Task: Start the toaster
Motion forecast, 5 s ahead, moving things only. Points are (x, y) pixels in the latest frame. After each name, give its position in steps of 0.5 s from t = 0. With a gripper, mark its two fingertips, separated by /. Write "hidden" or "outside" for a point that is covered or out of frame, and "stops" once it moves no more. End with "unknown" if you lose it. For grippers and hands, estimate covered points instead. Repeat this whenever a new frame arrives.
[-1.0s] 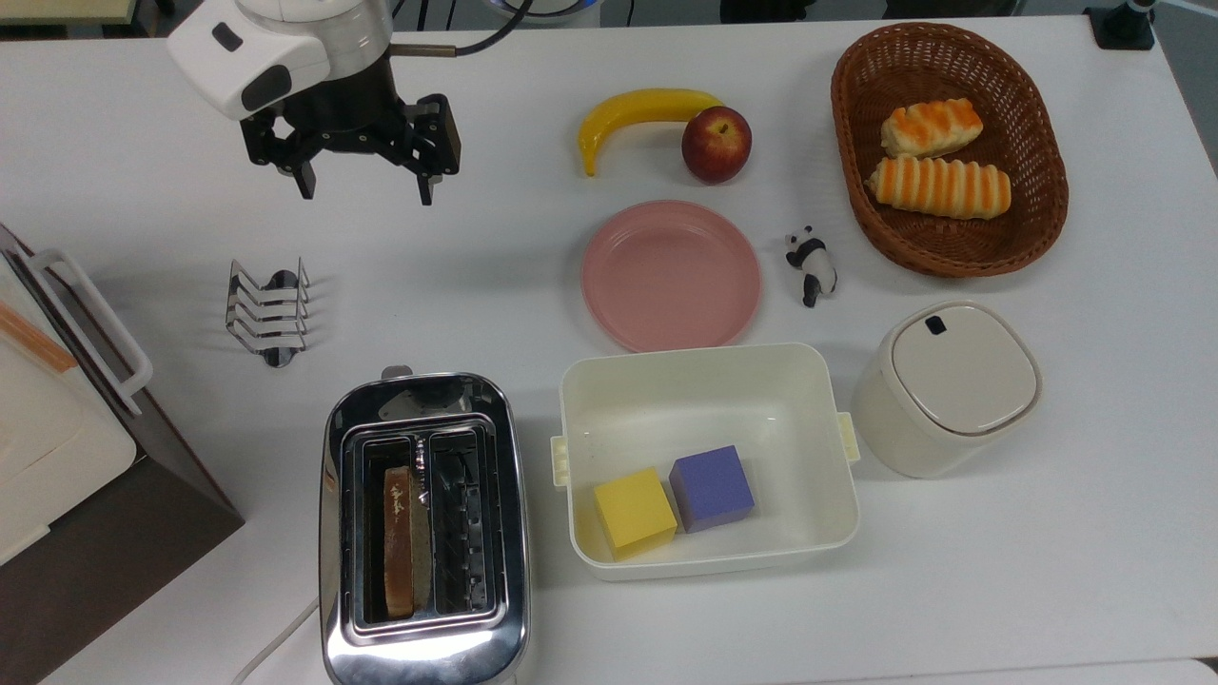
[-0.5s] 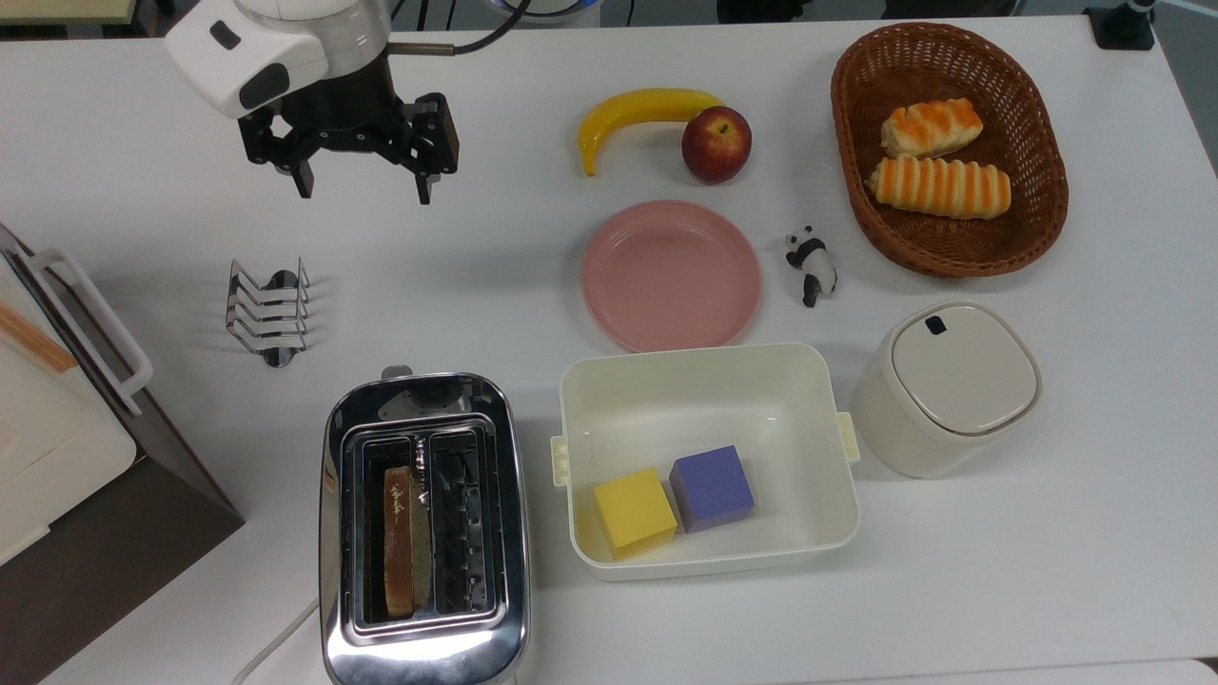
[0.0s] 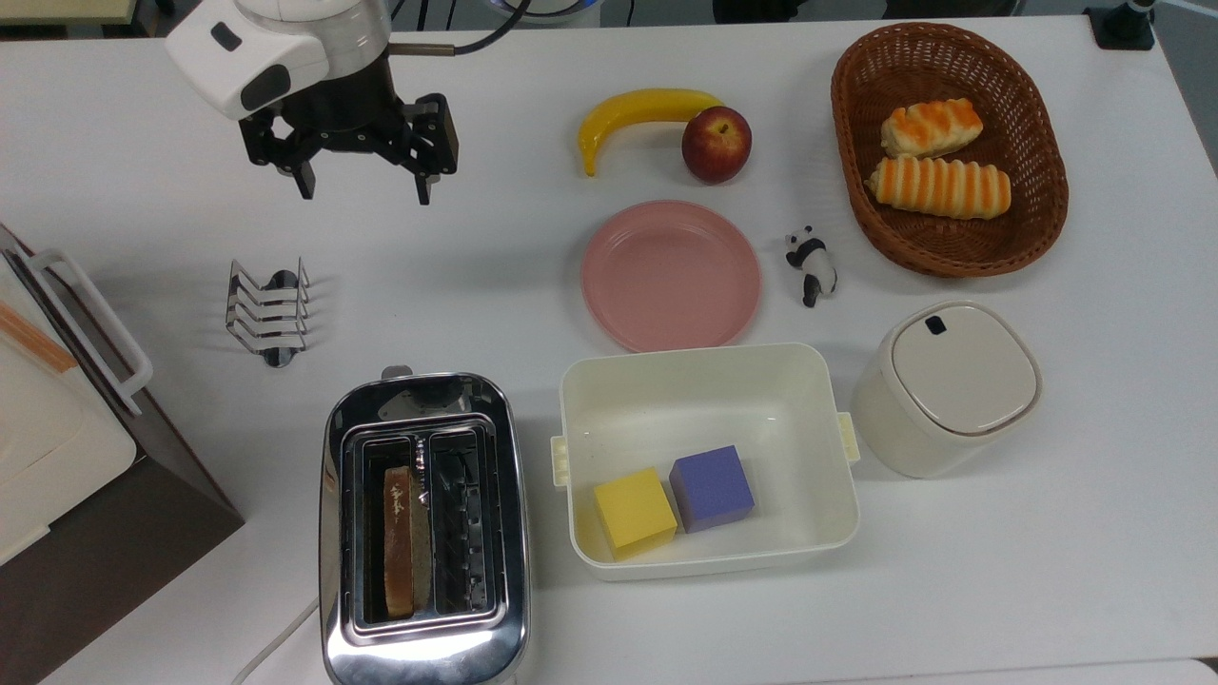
gripper: (316, 194)/(421, 198) (342, 202)/(400, 205) (370, 206)/(371, 206) (375, 216)/(376, 216) (365, 261)/(366, 262) (375, 331)/(376, 331) (379, 360)/(380, 360) (393, 376)/(394, 376) (401, 389)/(402, 389) (406, 399)/(407, 399) (389, 396)/(390, 396)

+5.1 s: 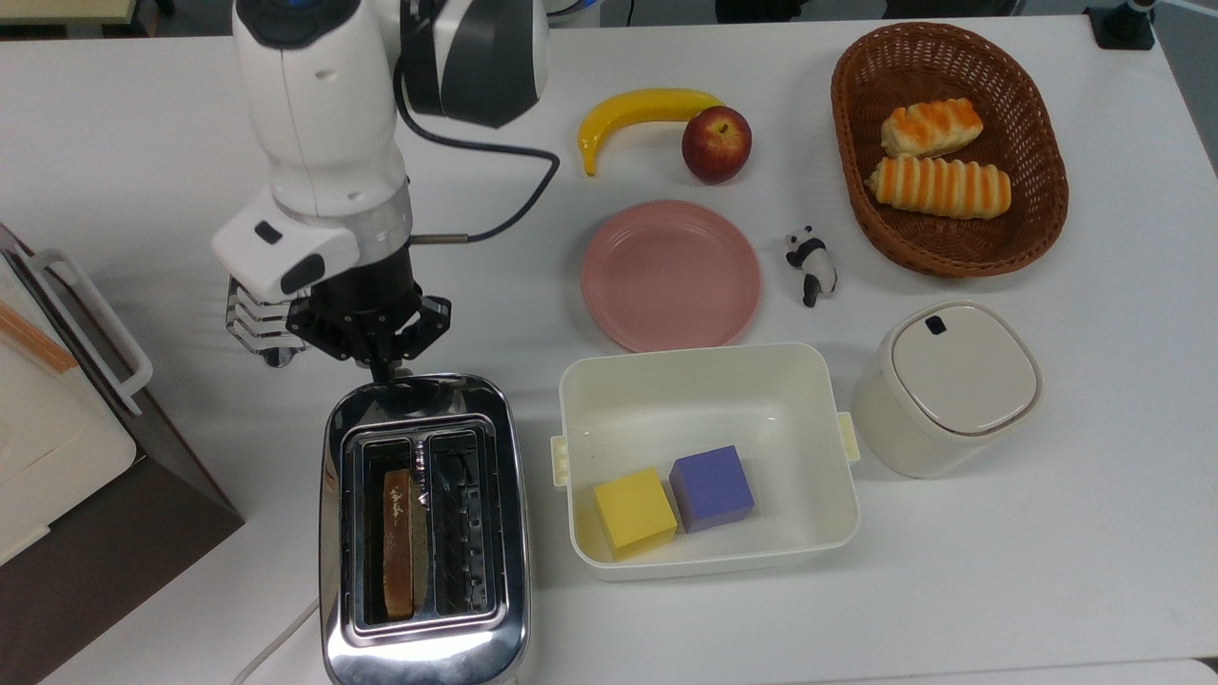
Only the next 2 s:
gripper: (387, 387)/(388, 387) (372, 323)/(379, 323) (343, 242)/(401, 243) (330, 219)/(436, 218) (333, 217)/(438, 212)

